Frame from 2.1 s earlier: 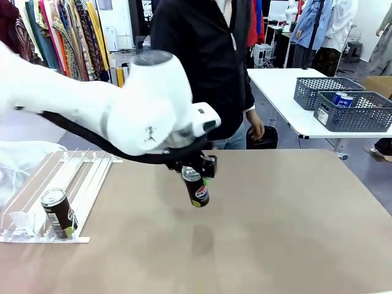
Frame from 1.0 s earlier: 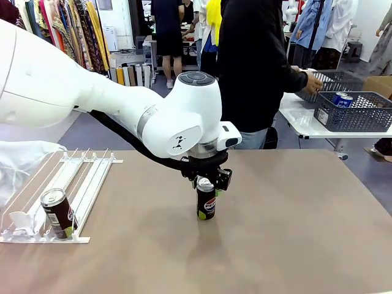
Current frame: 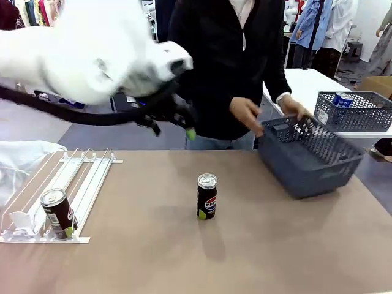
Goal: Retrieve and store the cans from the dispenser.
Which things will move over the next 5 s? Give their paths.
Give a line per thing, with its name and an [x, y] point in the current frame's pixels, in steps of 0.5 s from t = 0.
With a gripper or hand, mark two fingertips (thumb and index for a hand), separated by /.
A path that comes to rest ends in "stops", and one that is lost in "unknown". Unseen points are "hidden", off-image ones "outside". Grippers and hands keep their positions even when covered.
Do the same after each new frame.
black Pepsi can: [207, 197] [207, 197] [207, 197] [207, 197] [207, 197] [207, 197] [207, 197] [224, 188] [303, 145] [309, 168] [309, 168]
gray plastic basket: [309, 156] [312, 177] [314, 186] stops
human hand on the left: [260, 111]/[263, 130] [262, 126]/[264, 144] [250, 134]/[254, 146] [211, 144]/[209, 150] [193, 147]/[190, 152] [215, 138]/[214, 145] [223, 153]/[214, 161] [236, 176]/[225, 187] [305, 127]/[314, 144] [312, 155]/[324, 165] [292, 137]/[298, 145]
human hand on the right: [298, 119]/[310, 118] [308, 139]/[320, 136] [308, 142]/[320, 141] [270, 143]/[281, 144] [266, 143]/[272, 147] [266, 142]/[270, 148] [263, 142]/[268, 148] [259, 146]/[263, 151] [257, 146]/[262, 150] outside outside
robot's left gripper: [193, 138]/[162, 134] [71, 97]/[51, 118] [4, 109]/[4, 140] [4, 110]/[2, 141] [4, 110]/[2, 141] [20, 129]/[10, 154] [51, 177]/[21, 184] [59, 182]/[26, 185] [62, 187]/[29, 190] [72, 205]/[39, 207] [75, 208]/[42, 210]

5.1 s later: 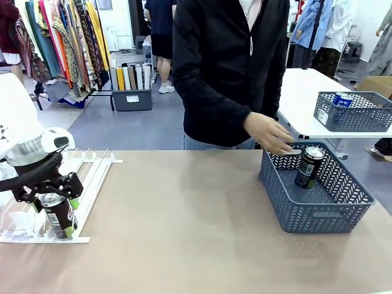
black Pepsi can: [59, 214] [61, 214] [57, 209] [29, 161] [25, 159] [73, 169] [134, 183] [195, 196] [193, 198] stops
human hand on the left: [288, 133]/[293, 141] [202, 138]/[195, 140] [189, 147]/[186, 152] [202, 148]/[198, 154] [192, 149]/[189, 155] outside outside outside outside outside outside
human hand on the right: outside [268, 142]/[272, 148] [268, 142]/[273, 148] [268, 141]/[273, 147] [259, 146]/[263, 151] [253, 148]/[258, 152] [248, 148]/[253, 153] [244, 149]/[249, 154] stops
robot's left gripper: [75, 208]/[42, 210] [70, 210]/[48, 211] [67, 206]/[45, 206] [41, 159]/[16, 158] [30, 151]/[3, 150] [55, 151]/[30, 150] [168, 167]/[149, 161] [203, 197]/[188, 188] [198, 198]/[183, 189] [200, 198]/[181, 186] [200, 175]/[175, 163]

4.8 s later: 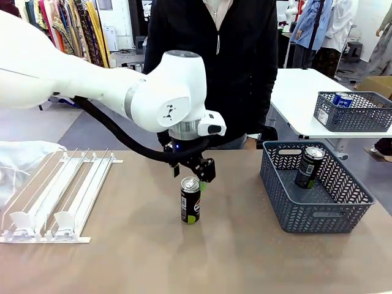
black Pepsi can: [309, 168] [309, 168] [309, 168] [309, 168] [309, 168] [309, 168] [309, 168] [309, 168] [303, 162] [292, 153] [302, 111]
black Pepsi can: [190, 200] [190, 200] [190, 200] [256, 150] [280, 154] [285, 167] [285, 167] [285, 167] [280, 162] [271, 154] [288, 111]
gray plastic basket: [314, 186] [314, 186] [314, 186] [314, 186] [314, 186] [314, 186] [314, 186] [314, 186] [308, 180] [298, 169] [315, 119]
human hand on the left: outside [195, 140]/[192, 146] [202, 177]/[189, 188] [261, 133]/[262, 144] [290, 139]/[289, 149] [262, 144]/[258, 150] [200, 141]/[197, 145] [212, 141]/[208, 145] [238, 137]/[238, 146] [249, 136]/[258, 155] [286, 101]/[295, 111]
human hand on the right: [244, 149]/[249, 154] [243, 149]/[249, 154] [246, 147]/[252, 152] [248, 147]/[253, 150] [252, 146]/[257, 149] [261, 144]/[266, 148] [268, 142]/[272, 147] [271, 139]/[279, 143] [277, 136]/[287, 137] [283, 132]/[293, 130] [286, 95]/[293, 91]
robot's left gripper: [202, 190]/[178, 177] [186, 143]/[157, 137] [73, 107]/[54, 126] [5, 127]/[9, 156] [10, 121]/[10, 149] stops

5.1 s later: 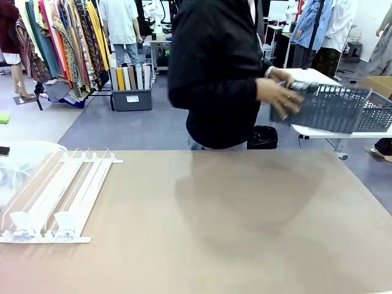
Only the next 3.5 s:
black Pepsi can: [305, 100] [312, 61] [315, 73] [317, 84] [318, 91] stops
black Pepsi can: [293, 101] [312, 64] [315, 76] [319, 87] [321, 94] stops
gray plastic basket: [320, 107] [329, 64] [330, 75] [330, 87] [331, 94] stops
human hand on the left: [294, 92]/[303, 100] [320, 59]/[328, 62] [305, 80]/[308, 85] [290, 101]/[289, 108] [260, 120]/[255, 128] [206, 137]/[202, 144] [162, 151]/[159, 157] outside
human hand on the right: [287, 86]/[293, 81] [289, 55]/[295, 52] [287, 71]/[293, 68] [284, 87]/[290, 84] [273, 106]/[278, 104] [248, 129]/[253, 131] [229, 148]/[234, 152] [233, 148]/[238, 151]

